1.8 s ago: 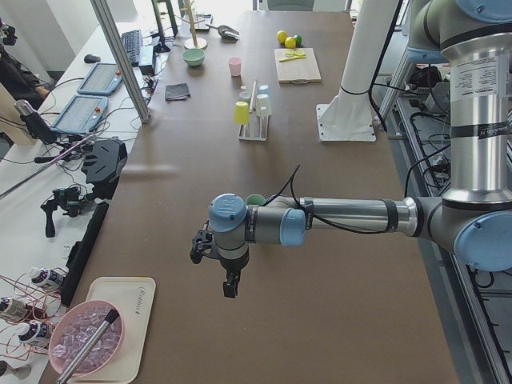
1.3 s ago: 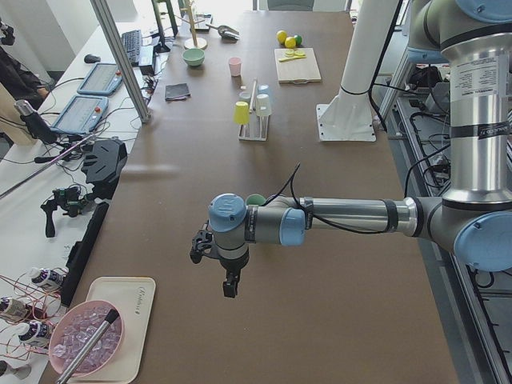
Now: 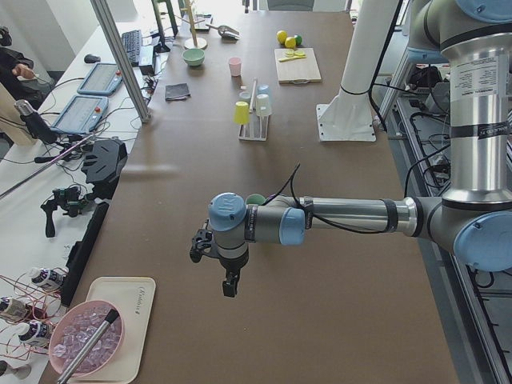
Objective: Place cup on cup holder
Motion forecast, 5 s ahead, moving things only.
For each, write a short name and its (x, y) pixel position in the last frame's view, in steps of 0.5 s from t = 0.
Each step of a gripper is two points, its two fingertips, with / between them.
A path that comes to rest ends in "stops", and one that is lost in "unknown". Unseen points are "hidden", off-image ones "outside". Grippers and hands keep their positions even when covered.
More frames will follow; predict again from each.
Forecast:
robot's left gripper: (233, 292)/(241, 264) (233, 292)/(241, 264) (234, 293)/(241, 265) (234, 293)/(241, 265) (234, 293)/(241, 264) (234, 293)/(241, 265) (233, 291)/(241, 263) (217, 266)/(226, 240) (204, 230)/(215, 209) (216, 219)/(228, 201) (210, 214)/(221, 197)
robot's right gripper: (247, 15)/(245, 8) (246, 26)/(242, 18) (238, 35)/(233, 28) (236, 38)/(229, 31) (234, 43)/(225, 34) (232, 50)/(222, 41) (229, 58)/(218, 50) (231, 67)/(220, 60) (236, 73)/(223, 67) (239, 74)/(225, 70) (240, 74)/(227, 71)

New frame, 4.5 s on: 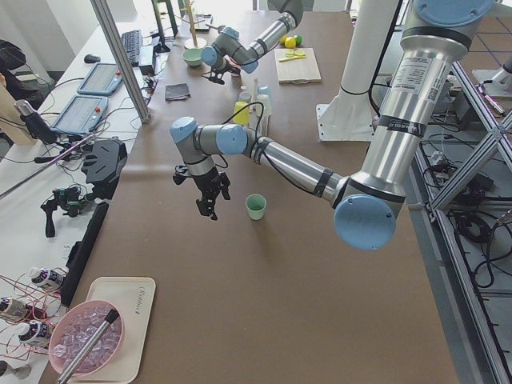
robot's left gripper: (215, 220)/(227, 201) (211, 215)/(222, 198) (215, 210)/(225, 192) (224, 213)/(232, 195) (230, 214)/(238, 196) (232, 213)/(239, 195) (238, 212)/(243, 195) (243, 215)/(248, 198) (247, 219)/(253, 202) stops

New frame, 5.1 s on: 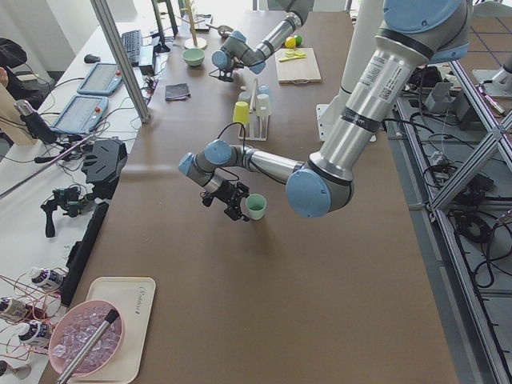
green cup: (256, 206) (256, 206) (256, 206) (256, 206) (256, 206) (256, 206) (256, 206) (256, 206) (251, 201) (243, 194) (231, 182)
pink cup: (234, 66) (232, 54) (229, 42) (226, 30) (225, 29) (224, 31) (222, 34) (221, 38) (219, 37) (219, 34) (219, 25)
robot's left gripper: (249, 221)/(255, 203) (249, 220)/(254, 203) (250, 221)/(255, 203) (251, 221)/(256, 204) (252, 220)/(257, 203) (253, 220)/(258, 203) (254, 221)/(258, 205) (256, 220)/(259, 208) (255, 217)/(259, 205) (240, 209)/(247, 196) (224, 193)/(233, 182)
robot's right gripper: (242, 68)/(232, 66) (240, 62)/(230, 60) (234, 48)/(224, 45) (232, 36)/(223, 32) (235, 32)/(226, 29) (233, 37)/(225, 34) (231, 43)/(222, 40) (228, 48)/(218, 45) (226, 49)/(215, 48) (225, 43)/(214, 42) (227, 34)/(215, 32)

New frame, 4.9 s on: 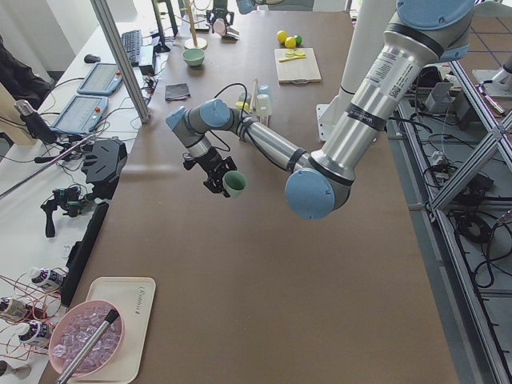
green cup: (234, 184) (221, 175) (210, 153) (210, 126) (219, 103) (228, 80) (241, 80) (253, 80) (260, 83) (260, 87) (259, 89)
pink cup: (219, 27) (219, 20) (218, 18) (220, 23) (228, 35) (235, 47) (239, 58) (243, 69) (243, 76) stops
robot's left gripper: (229, 197)/(238, 185) (209, 186)/(220, 176) (198, 159)/(211, 152) (193, 120)/(206, 113) (200, 93)/(214, 87) (219, 81)/(233, 75) (240, 80)/(251, 73) (252, 80)/(263, 73) (252, 83)/(262, 77) (251, 87)/(261, 81) (251, 89)/(261, 84)
robot's right gripper: (226, 36)/(215, 35) (227, 29)/(215, 28) (222, 24)/(211, 22) (220, 28)/(209, 26) (227, 36)/(215, 36) (238, 49)/(225, 49) (245, 61)/(232, 61) (250, 76)/(237, 75) (247, 80)/(235, 79) (245, 83)/(232, 81) (244, 84)/(232, 82)

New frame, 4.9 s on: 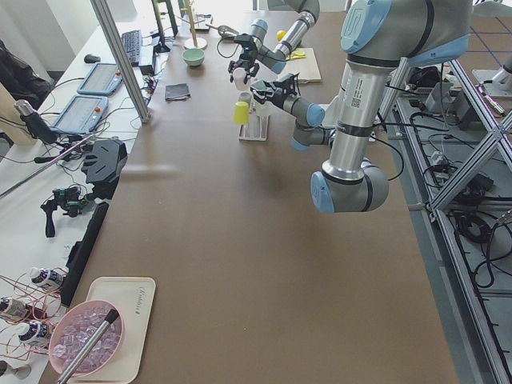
green cup: (259, 89) (259, 91) (259, 94) (261, 101) (263, 110) (264, 116) stops
robot's left gripper: (251, 89)/(261, 83) (250, 91)/(260, 85) (250, 94)/(260, 88) (251, 96)/(260, 90) (251, 97)/(261, 91) (250, 98)/(264, 90) (246, 87)/(261, 79) (227, 72)/(243, 66) (204, 86)/(222, 81) (193, 113)/(212, 107) (197, 155)/(213, 144)

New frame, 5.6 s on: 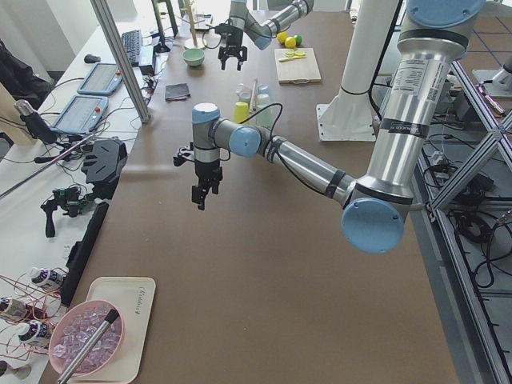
robot's left gripper: (202, 210)/(215, 196) (210, 263)/(219, 239) (239, 311)/(240, 279) (240, 314)/(240, 282) (223, 316)/(229, 284) (222, 302)/(227, 271) (226, 285)/(229, 256) (227, 278)/(231, 249) stops
robot's right gripper: (238, 71)/(224, 70) (231, 56)/(222, 54) (238, 47)/(232, 43) (246, 30)/(242, 25) (253, 16)/(253, 10) (261, 11)/(263, 5) stops

